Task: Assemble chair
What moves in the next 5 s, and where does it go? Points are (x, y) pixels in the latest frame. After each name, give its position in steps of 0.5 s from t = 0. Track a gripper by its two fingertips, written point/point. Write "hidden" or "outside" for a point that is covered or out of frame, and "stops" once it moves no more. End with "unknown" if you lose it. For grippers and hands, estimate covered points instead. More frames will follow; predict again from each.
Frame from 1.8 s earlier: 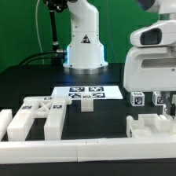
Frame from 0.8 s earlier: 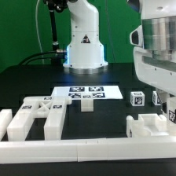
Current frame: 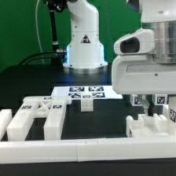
white chair seat: (152, 128) (152, 128) (152, 128) (152, 128) (152, 128) (152, 128) (152, 128) (152, 128) (152, 128) (147, 126) (148, 125)
gripper: (155, 115)/outside (164, 114)/outside (172, 113)/outside (173, 111)/outside (174, 110)/outside (165, 110)/outside (162, 114)/outside (172, 114)/outside (172, 114)/outside (166, 116)/outside (166, 116)/outside

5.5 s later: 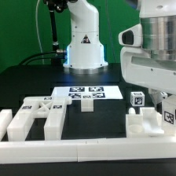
gripper: (165, 113)/outside (174, 111)/outside (174, 110)/outside (172, 108)/outside (168, 79)/outside (168, 82)/outside (146, 76)/(162, 83) (138, 80)/(156, 87) (104, 83)/(123, 90) (97, 89)/(121, 94) (91, 93)/(120, 95)

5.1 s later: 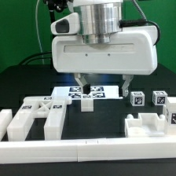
white chair leg: (87, 102) (87, 102) (87, 102) (87, 102) (87, 102) (87, 102) (87, 102) (87, 102) (93, 94) (100, 85) (114, 74)
gripper: (90, 93)/(120, 95) (79, 98)/(109, 97) (76, 100)/(105, 99) (79, 94)/(107, 94) (75, 97)/(103, 94) (76, 99)/(103, 97) (77, 99)/(103, 98) (79, 101)/(100, 101) (84, 101)/(95, 101) (90, 92)/(102, 92) (99, 74)/(112, 74)

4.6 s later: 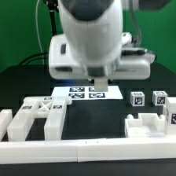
white chair leg: (101, 83) (118, 72) (132, 64) (138, 71) (136, 77) (134, 83) (140, 88) (146, 97) (142, 105) (138, 106) (136, 107)
gripper: (94, 84)/(106, 84) (100, 73)/(114, 74) (125, 55)/(141, 55) (130, 60)/(147, 59) (130, 60)/(147, 59) (131, 60)/(148, 59) (127, 79)/(144, 78) (143, 83)/(160, 82) (132, 94)/(148, 93) (131, 94)/(147, 94) (128, 95)/(144, 95)

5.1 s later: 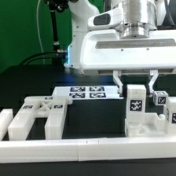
white chair seat: (149, 128) (148, 127) (148, 127) (145, 127) (143, 127) stops
white chair leg: (174, 116) (173, 115) (173, 115) (171, 114) (170, 113) stops
white chair leg: (136, 108) (139, 102) (138, 106) (137, 110) (136, 112) (136, 112) (137, 112) (139, 112) (141, 111) (141, 111) (137, 111)
gripper: (128, 95)/(144, 95) (132, 89)/(148, 89) (130, 94)/(146, 94) (129, 99)/(145, 99) (128, 100)/(145, 100) (119, 101)/(154, 101) (117, 101)/(154, 101) (121, 98)/(159, 97) (119, 101)/(157, 100) (120, 107)/(157, 106) (129, 108)/(146, 108)

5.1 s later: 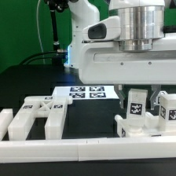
white chair seat: (143, 127) (141, 128) (148, 128) (148, 128) (148, 128) (148, 128) (148, 128) (149, 128) (150, 128) (152, 128) (152, 128)
white chair leg: (170, 113) (169, 113) (174, 116) (174, 116) (174, 116) (174, 116) (174, 116) (174, 116) stops
white chair leg: (136, 111) (136, 112) (138, 113) (137, 113) (136, 113) (136, 113) (136, 113) (139, 113) (141, 113) (142, 114) (141, 113)
gripper: (130, 108)/(146, 108) (130, 108)/(145, 110) (134, 110)/(140, 114) (132, 108)/(143, 115) (130, 107)/(145, 117) (121, 109)/(150, 115) (117, 109)/(151, 111) (127, 110)/(157, 109) (134, 109)/(150, 110) (138, 109)/(146, 113) (137, 108)/(151, 113)

